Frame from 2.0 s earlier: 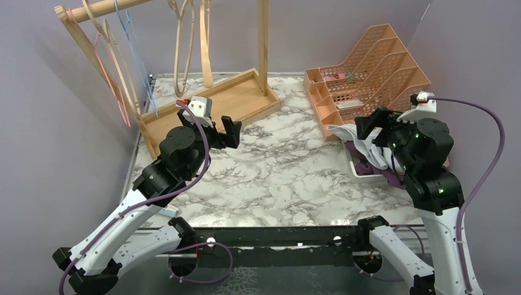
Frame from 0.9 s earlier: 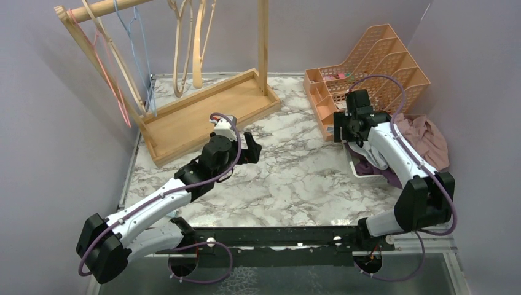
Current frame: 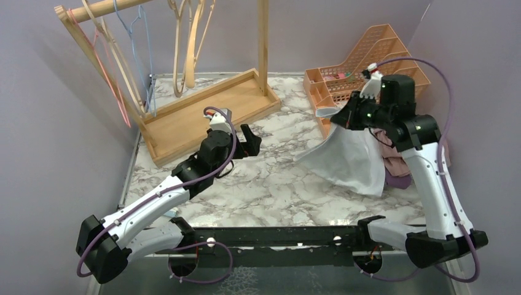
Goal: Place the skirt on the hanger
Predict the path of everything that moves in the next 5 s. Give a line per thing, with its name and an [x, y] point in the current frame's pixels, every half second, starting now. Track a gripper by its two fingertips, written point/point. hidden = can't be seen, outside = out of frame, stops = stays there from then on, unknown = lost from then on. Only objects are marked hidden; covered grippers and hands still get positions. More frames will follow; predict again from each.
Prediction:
light grey skirt: [346, 156] [302, 179] [277, 189] [277, 187] [277, 183] [277, 182] [276, 181] [274, 176] stops
robot's left gripper: [238, 140]/[260, 139] [220, 152]/[243, 146] [214, 156]/[237, 150] [229, 173]/[242, 171] [221, 167]/[233, 163] [227, 156]/[234, 153] [232, 152]/[232, 152] [220, 143]/[230, 140] [228, 165]/[239, 161] [229, 146]/[243, 146] [182, 67]/[215, 69]
robot's right gripper: [333, 119]/[333, 119] [265, 170]/[265, 170] [250, 163]/[264, 162] [283, 164]/[299, 164] [297, 162]/[311, 162] [294, 151]/[307, 151] [297, 151]/[308, 151] [297, 146]/[306, 147] [292, 140]/[304, 142] [270, 118]/[283, 117] [271, 128]/[284, 128]

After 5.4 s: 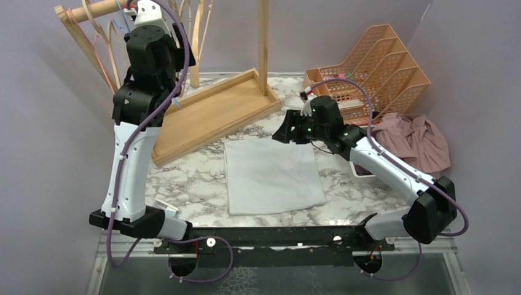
blue wire hanger: [149, 59] [148, 57] [146, 58] [144, 59] [152, 67] [181, 67] [238, 80] [281, 100] [289, 109] [297, 108] [303, 114]
robot's left gripper: [154, 51]/[181, 45] [126, 55]/[148, 45] [144, 63]/[149, 60] [143, 55]/[143, 55] [149, 74]/[149, 74] [172, 86]/[172, 86] [236, 88]/[236, 88] [278, 103]/[278, 103] [283, 119]/[283, 119] [276, 114]/[284, 117] [260, 97]/[274, 95]
robot's right gripper: [273, 137]/[286, 137] [272, 141]/[285, 141] [271, 140]/[283, 140] [271, 138]/[283, 138] [276, 138]/[288, 137] [284, 131]/[297, 129] [293, 122]/[306, 120] [285, 102]/[297, 103] [272, 93]/[279, 96] [271, 97]/[271, 97] [272, 115]/[272, 115]

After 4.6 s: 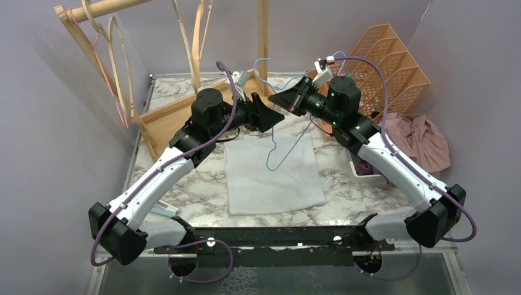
blue wire hanger: [298, 108] [304, 115] [307, 120] [307, 123] [304, 126] [303, 129] [292, 140] [306, 161] [313, 171] stops
robot's left gripper: [274, 112]/[284, 116] [260, 99]/[274, 96] [255, 108]/[267, 104] [261, 114]/[272, 110] [272, 113]/[275, 113] [278, 117]/[278, 117] [271, 127]/[271, 127] [288, 147]/[288, 147] [298, 156]/[298, 156] [296, 160]/[296, 160] [295, 160]/[295, 160]
robot's right gripper: [271, 97]/[271, 97] [272, 117]/[273, 117] [276, 121]/[277, 121] [274, 127]/[274, 127] [272, 130]/[272, 130] [272, 131]/[272, 130] [290, 133]/[296, 134] [302, 149]/[308, 151] [311, 162]/[320, 165] [311, 168]/[319, 169] [314, 167]/[314, 167]

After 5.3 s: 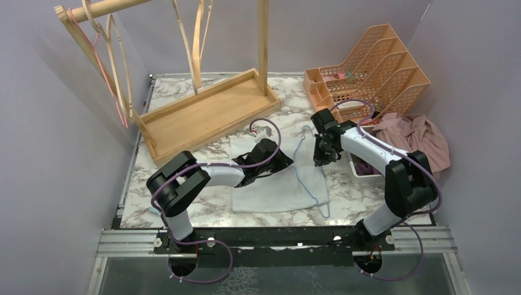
light grey skirt: [278, 174] [280, 171] [282, 170] [284, 171] [285, 172] [287, 170] [288, 170] [288, 173] [287, 174] [284, 168] [275, 162]
blue wire hanger: [309, 170] [294, 171] [282, 173] [275, 169] [269, 166] [274, 162] [277, 160] [279, 164] [281, 166] [281, 157] [273, 151]
robot's left gripper: [291, 161]/[291, 161] [282, 162]/[282, 162] [268, 160]/[268, 160] [259, 156]/[259, 156] [261, 151]/[261, 151] [266, 143]/[266, 143] [267, 142]/[267, 142] [267, 154]/[267, 154] [273, 149]/[273, 149] [275, 133]/[275, 133] [264, 118]/[264, 118]
robot's right gripper: [319, 164]/[319, 164] [324, 163]/[325, 163] [324, 160]/[325, 160] [325, 161]/[326, 161] [312, 156]/[327, 156] [305, 152]/[319, 152] [302, 167]/[315, 167] [307, 187]/[320, 190] [305, 178]/[318, 180] [303, 158]/[318, 155] [280, 166]/[293, 158]

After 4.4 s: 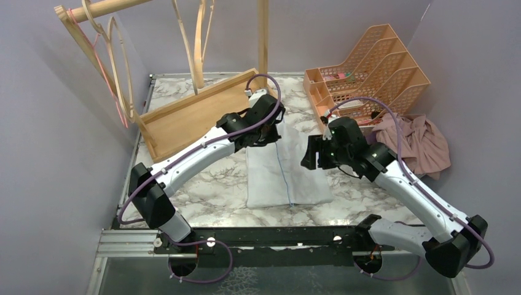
light grey skirt: [286, 169] [277, 163] [271, 159] [268, 161] [267, 165] [274, 176] [280, 186] [276, 186] [269, 184] [259, 177] [259, 171]
blue wire hanger: [282, 158] [274, 152] [269, 149] [269, 150] [269, 152] [273, 159] [277, 167] [276, 160] [273, 153] [265, 145] [264, 142]
robot's left gripper: [275, 137]/[275, 137] [267, 117]/[267, 117] [259, 124]/[259, 124] [253, 117]/[267, 113] [213, 87]/[232, 86] [235, 119]/[254, 137] [258, 131]/[264, 144] [264, 141]/[264, 141] [254, 130]/[254, 130] [246, 121]/[246, 121] [243, 118]/[243, 118]
robot's right gripper: [302, 162]/[317, 161] [287, 162]/[301, 155] [263, 166]/[273, 159] [261, 163]/[261, 163] [266, 170]/[266, 170] [274, 180]/[275, 180] [277, 186]/[277, 186] [282, 186]/[282, 185] [282, 170]/[286, 164] [289, 165]/[299, 153] [295, 167]/[302, 159]

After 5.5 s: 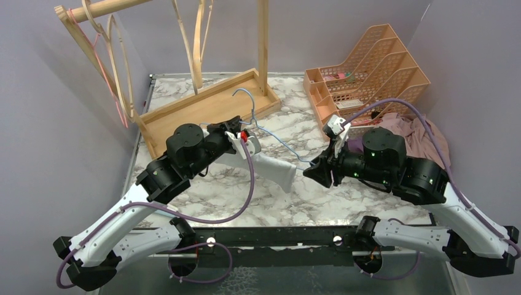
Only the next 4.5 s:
light grey skirt: [259, 167] [256, 159] [255, 140] [266, 117] [270, 113] [268, 114] [267, 110] [264, 90] [244, 73] [244, 66]
blue wire hanger: [262, 141] [257, 131] [259, 110] [271, 91] [275, 88] [275, 89] [274, 84] [268, 61] [251, 38] [249, 31]
wooden hanger with crossbar: [201, 39] [201, 39] [213, 38] [225, 34] [232, 28] [234, 25] [233, 26] [230, 31] [228, 33] [226, 34]
robot's left gripper: [241, 119]/[241, 119] [237, 117]/[237, 117] [226, 97]/[240, 112] [214, 95]/[235, 106] [214, 118]/[234, 128] [227, 132]/[244, 142] [235, 138]/[250, 145] [242, 141]/[255, 148] stops
robot's right gripper: [303, 171]/[309, 163] [303, 166]/[304, 165] [304, 145]/[305, 145] [305, 126]/[305, 126] [302, 130]/[302, 130] [297, 125]/[297, 125] [299, 114]/[300, 114] [288, 98]/[288, 98] [281, 77]/[281, 77] [279, 70]/[279, 70]

